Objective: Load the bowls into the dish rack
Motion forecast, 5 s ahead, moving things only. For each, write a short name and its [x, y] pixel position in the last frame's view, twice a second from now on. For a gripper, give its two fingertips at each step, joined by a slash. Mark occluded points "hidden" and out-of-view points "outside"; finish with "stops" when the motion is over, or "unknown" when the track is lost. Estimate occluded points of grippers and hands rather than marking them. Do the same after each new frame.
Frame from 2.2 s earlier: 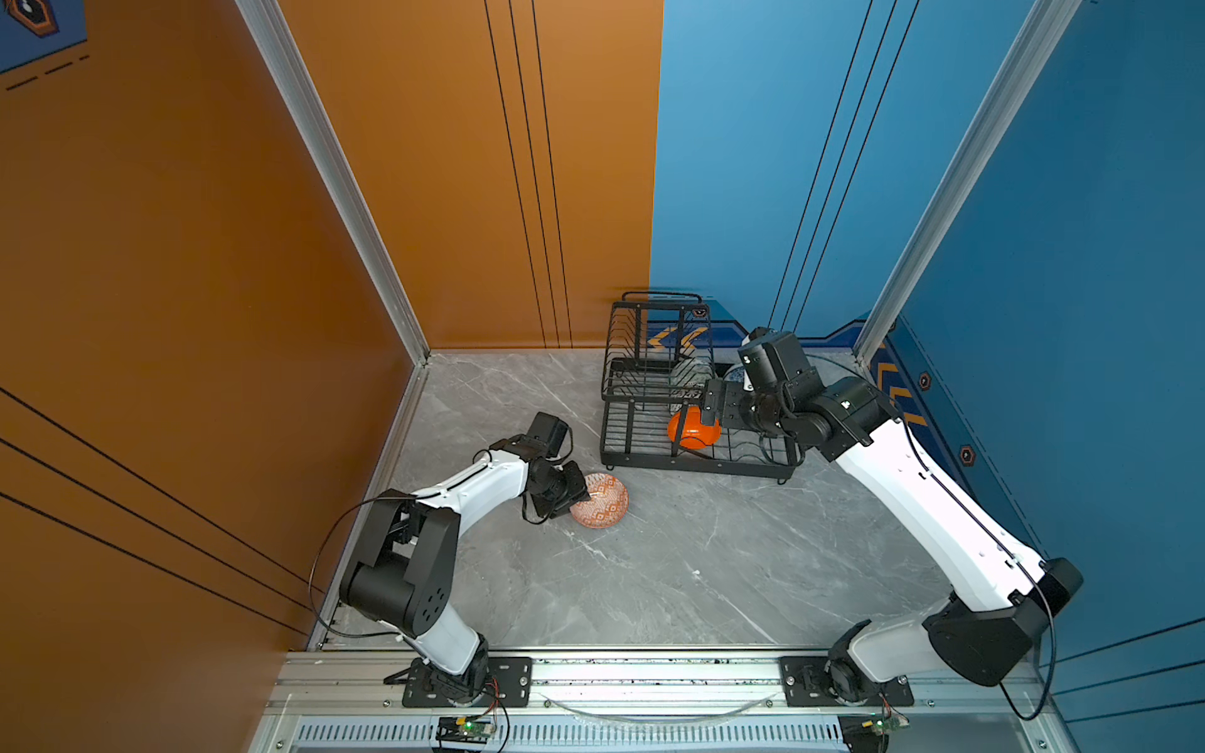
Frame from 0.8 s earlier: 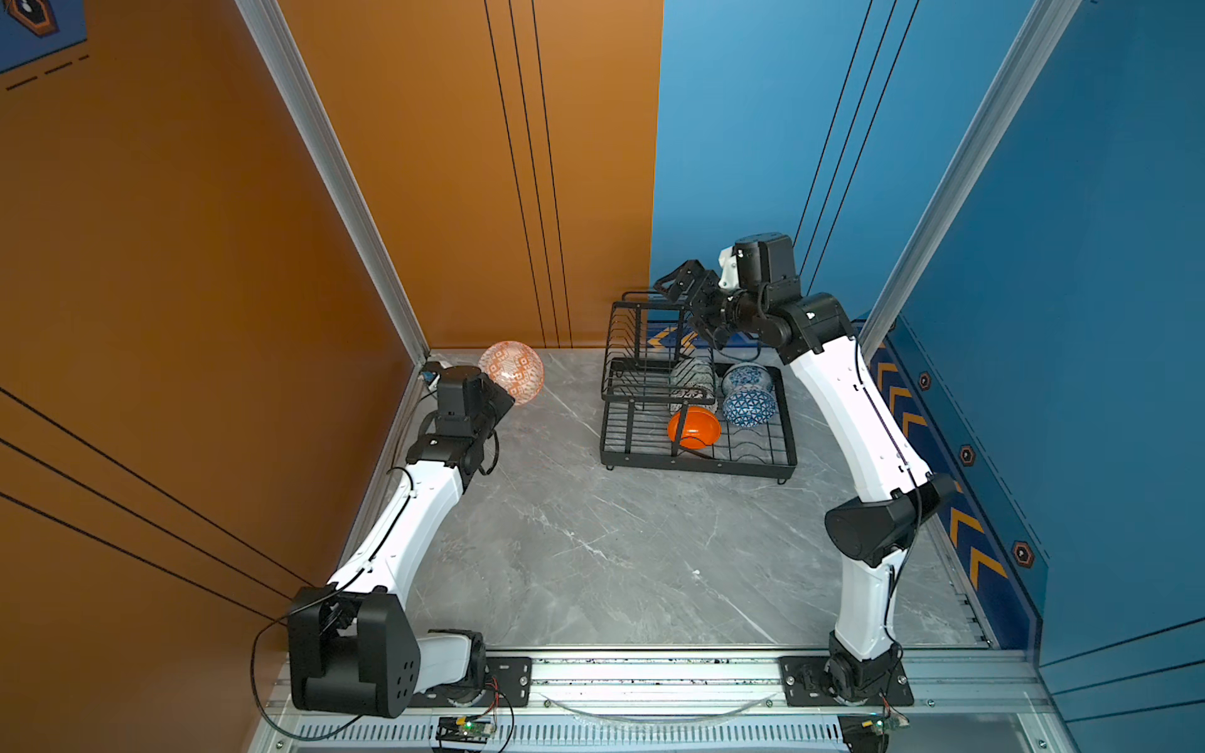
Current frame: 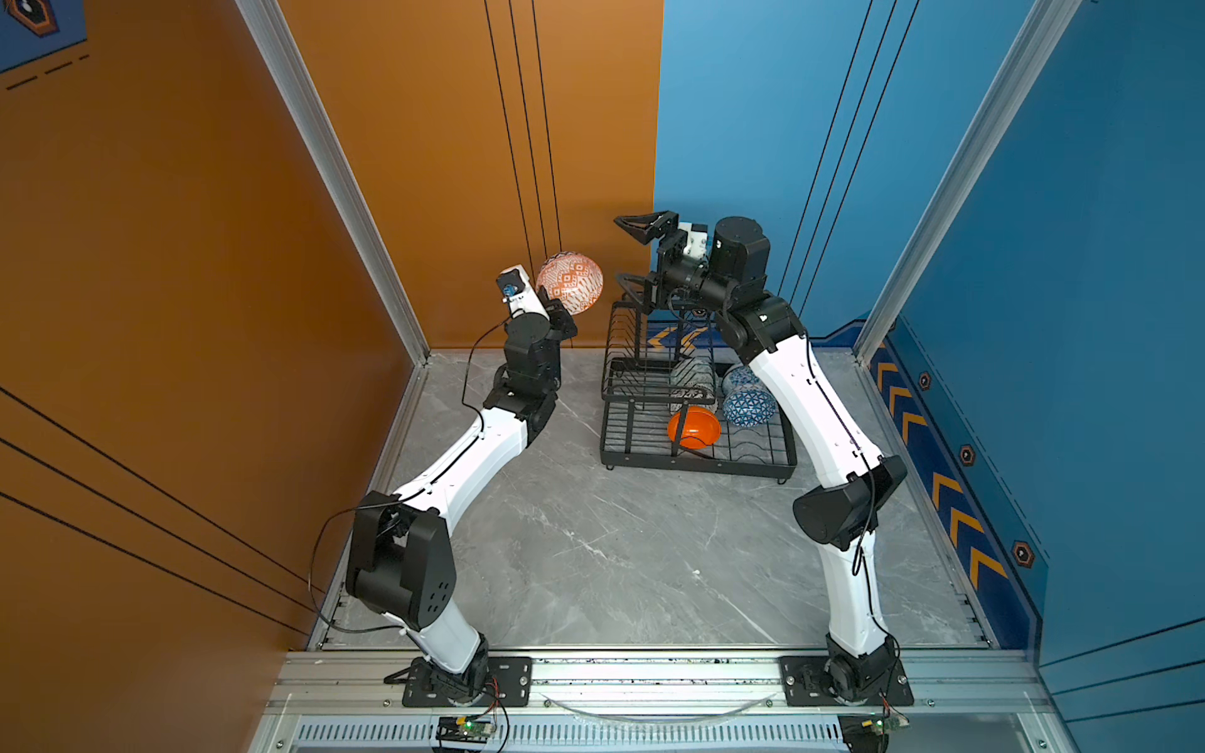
red patterned bowl: [569, 282] [608, 288] [614, 288] [616, 288] [622, 285] [642, 277] [678, 289] [732, 319] [772, 360] [770, 415] [758, 418]
robot's left gripper: [540, 290]/[544, 289] [578, 292]/[581, 291] [582, 291]/[585, 291] [587, 297]/[591, 296] [589, 295]/[602, 293] [574, 296]/[628, 289] [590, 292]/[645, 288] [637, 281]/[688, 284] [671, 304]/[718, 315] [675, 326]/[720, 341] [675, 326]/[720, 342]
robot's right gripper: [616, 221]/[616, 274] [614, 231]/[610, 273] [617, 257]/[616, 281] [616, 262]/[616, 264] [624, 257]/[623, 259] [643, 251]/[643, 253] [678, 246]/[678, 248] [749, 253]/[749, 255] [778, 342]/[777, 343] [776, 397]/[776, 399] [759, 398]/[759, 399]

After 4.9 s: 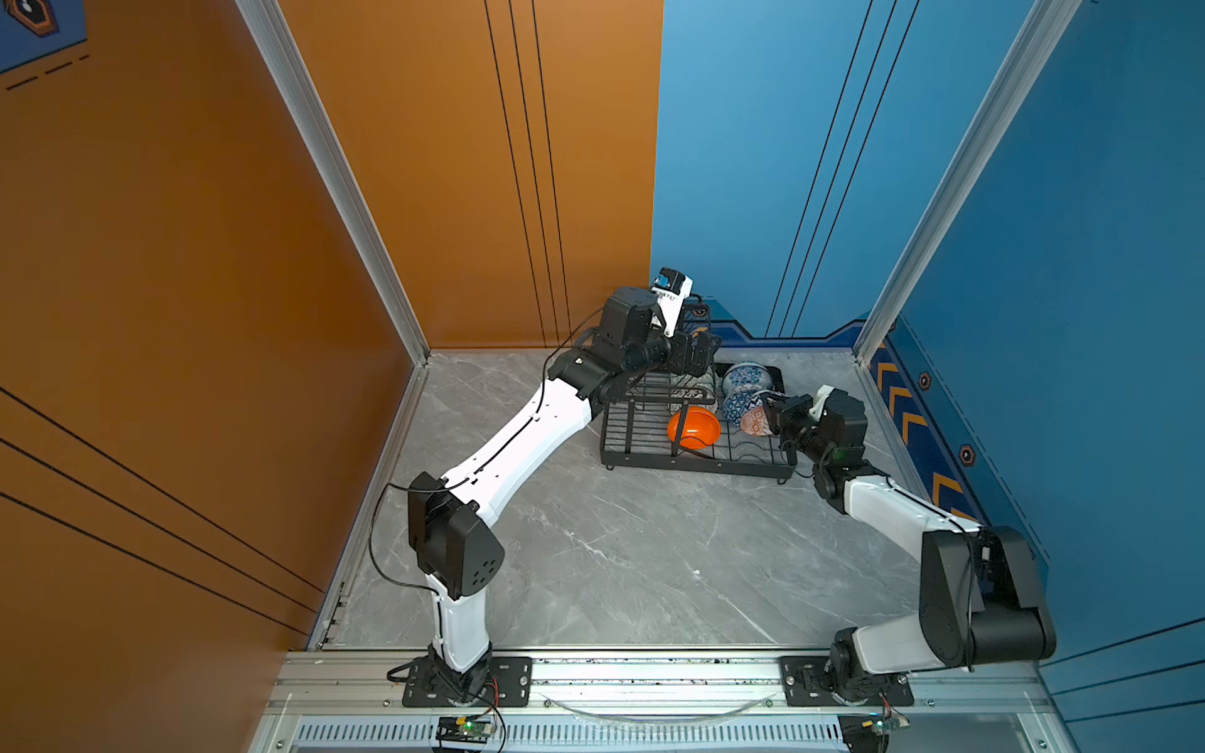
red patterned bowl: [761, 416] [749, 424] [744, 427] [742, 427] [742, 427] [745, 434] stops
robot's right gripper: [763, 396]/[763, 397] [751, 401]/[751, 403] [744, 407]/[745, 408] [742, 406]/[742, 407] [740, 408]/[741, 409] [743, 416]/[743, 418] [741, 420]/[742, 421] [738, 422]/[740, 427] [737, 422]/[740, 429] [737, 422]/[742, 433] [736, 421]/[745, 438]

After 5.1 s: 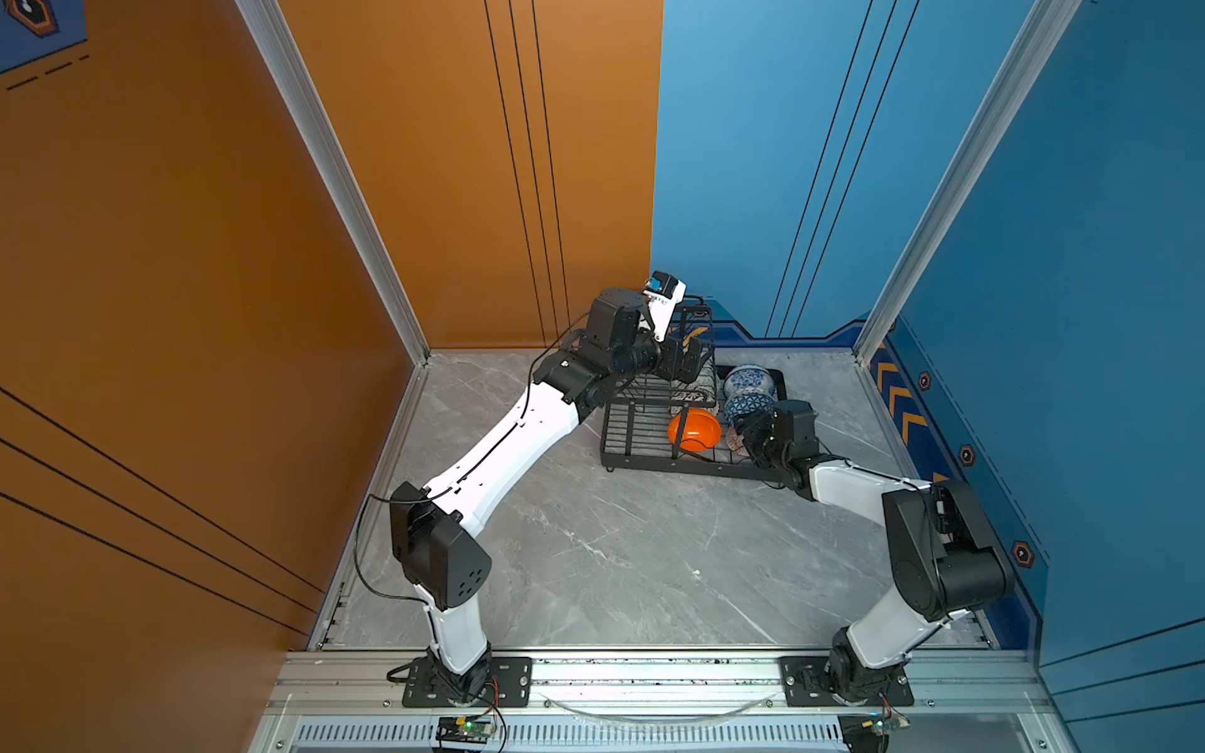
robot's left gripper: [670, 331]/[714, 349] [669, 329]/[714, 347] [660, 331]/[705, 347] [613, 321]/[659, 331] [488, 336]/[534, 329] [467, 433]/[512, 426] [447, 462]/[494, 453] [467, 458]/[512, 454] stops
robot's right gripper: [735, 418]/[746, 438] [732, 408]/[748, 434] [731, 401]/[752, 434] [736, 384]/[759, 417] [846, 354]/[873, 394] [851, 448]/[901, 474] [834, 465]/[884, 485] [794, 461]/[841, 469] stops

